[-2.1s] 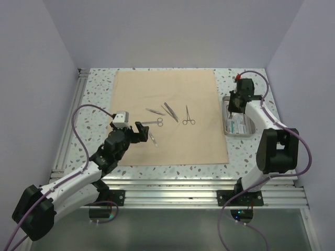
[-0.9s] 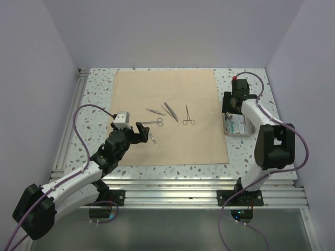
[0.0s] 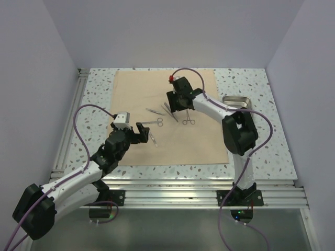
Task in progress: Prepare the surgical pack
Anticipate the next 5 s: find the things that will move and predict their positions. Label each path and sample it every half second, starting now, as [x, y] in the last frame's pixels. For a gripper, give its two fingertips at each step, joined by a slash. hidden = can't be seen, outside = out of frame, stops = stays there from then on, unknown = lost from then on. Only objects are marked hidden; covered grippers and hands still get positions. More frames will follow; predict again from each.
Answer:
broad steel tweezers: [171, 110] [171, 110] [173, 110] [181, 105] [216, 108] [233, 117] [233, 119] hidden hidden hidden [233, 119]
thin long tweezers: [171, 113] [171, 113] [171, 113] [171, 112] [171, 112] [171, 112] [171, 112] [171, 112] [171, 112] [173, 113] [217, 102]
robot's right gripper: [173, 110]/[181, 107] [171, 111]/[177, 109] [173, 112]/[174, 111] [179, 102]/[180, 102] [225, 99]/[226, 99] [233, 116]/[235, 116] [216, 111]/[226, 111] [178, 111]/[186, 108] [170, 114]/[176, 111] [174, 115]/[174, 115] [215, 97]/[216, 97]

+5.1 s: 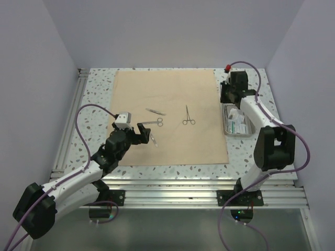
thin long tweezers: [225, 100] [232, 111] [238, 120] hidden [238, 120] stops
short pointed tweezers: [155, 111] [155, 111] [155, 111] [155, 111] [155, 111] [155, 111] [178, 100] [210, 92] [232, 113] stops
robot's right gripper: [221, 99]/[221, 99] [237, 113]/[237, 113] [232, 115]/[240, 116] [180, 105]/[191, 101] [159, 112]/[166, 105] [158, 115]/[160, 112] [161, 112]/[162, 111] [218, 96]/[220, 96] [233, 112]/[234, 113] [227, 114]/[237, 116] [169, 119]/[179, 115]

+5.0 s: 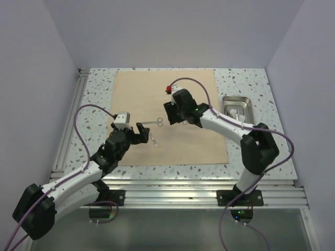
steel scalpel handle: [153, 139] [153, 139] [154, 139] [168, 125] [202, 110] [232, 111] [234, 117] hidden hidden hidden hidden
robot's left gripper: [131, 127]/[148, 128] [118, 130]/[133, 125] [121, 131]/[135, 126] [122, 130]/[136, 126] [124, 131]/[138, 127] [125, 131]/[139, 128] [125, 131]/[139, 128] [127, 131]/[140, 128] [133, 135]/[147, 133] [150, 126]/[163, 127] [166, 123]/[177, 124]
robot's right gripper: [169, 119]/[178, 115] [146, 132]/[155, 127] [148, 135]/[153, 132] [152, 132]/[153, 131] [208, 95]/[210, 95] [236, 102]/[237, 103] [234, 110]/[239, 111] [209, 102]/[220, 102] [181, 113]/[197, 110] [183, 121]/[199, 120] [190, 118]/[202, 121]

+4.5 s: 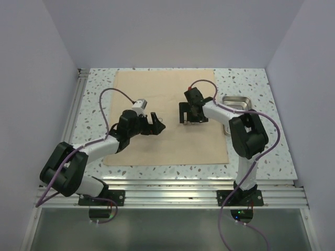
robot's left gripper: [151, 125]/[164, 126] [167, 123]/[178, 124] [177, 122]/[184, 122] [181, 122]/[184, 122] [182, 122]/[184, 122] [183, 124]/[184, 124] [183, 122]/[186, 123] [190, 116]/[193, 116] [185, 119]/[188, 119] [186, 119]/[186, 119] [182, 118]/[182, 118]
robot's right gripper: [183, 122]/[199, 121] [190, 118]/[202, 121] [186, 119]/[195, 122] [187, 119]/[195, 122] [190, 120]/[194, 121] [192, 121]/[194, 122] [193, 121]/[194, 121] [191, 122]/[191, 122] [191, 122]/[191, 122] [190, 121]/[194, 121] [187, 111]/[198, 114]

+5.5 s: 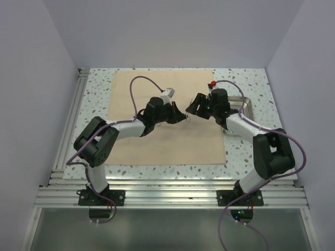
ring-handled hemostat clamp: [188, 112] [192, 113] [203, 108] [233, 107] [232, 111] [231, 115] [230, 115] hidden hidden hidden hidden
steel surgical scissors: [150, 122] hidden hidden hidden hidden [150, 122] [150, 122] [150, 122] [150, 123] [151, 128] [152, 133]
robot's left gripper: [186, 117]/[186, 117] [187, 119]/[189, 119] [177, 117]/[186, 118] [162, 124]/[172, 125] [154, 132]/[165, 134] [152, 130]/[163, 132] [138, 124]/[151, 124] [135, 130]/[147, 128] [139, 133]/[145, 132] [142, 132]/[144, 132] [142, 132]/[144, 132]
robot's right gripper: [186, 110]/[194, 112] [188, 110]/[189, 111] [202, 105]/[203, 105] [233, 100]/[234, 100] [235, 111]/[236, 111] [232, 112]/[237, 111] [203, 105]/[214, 101] [163, 113]/[169, 111] [149, 115]/[154, 113] [151, 124]/[155, 123] [152, 138]/[156, 137]

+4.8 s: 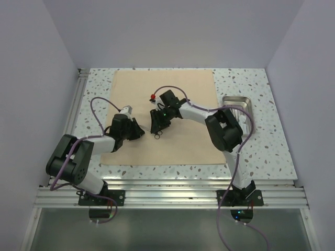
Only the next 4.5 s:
steel surgical scissors: [151, 131] [153, 136] [154, 140] [155, 141] [155, 141] [156, 141] [159, 142] [160, 142] [159, 141] [156, 141]
robot's left gripper: [142, 132]/[144, 132] [142, 132]/[143, 132] [146, 132]/[146, 132] [148, 132]/[148, 132] [139, 126]/[140, 126] [136, 128]/[138, 127] [137, 131]/[147, 129] [145, 127]/[153, 125] [152, 131]/[157, 129] [156, 128]/[156, 128]
robot's right gripper: [151, 132]/[155, 131] [151, 140]/[156, 139] [148, 139]/[154, 136] [148, 139]/[153, 137] [149, 139]/[154, 136] [153, 136]/[153, 136] [158, 138]/[158, 138] [157, 137]/[157, 136] stops

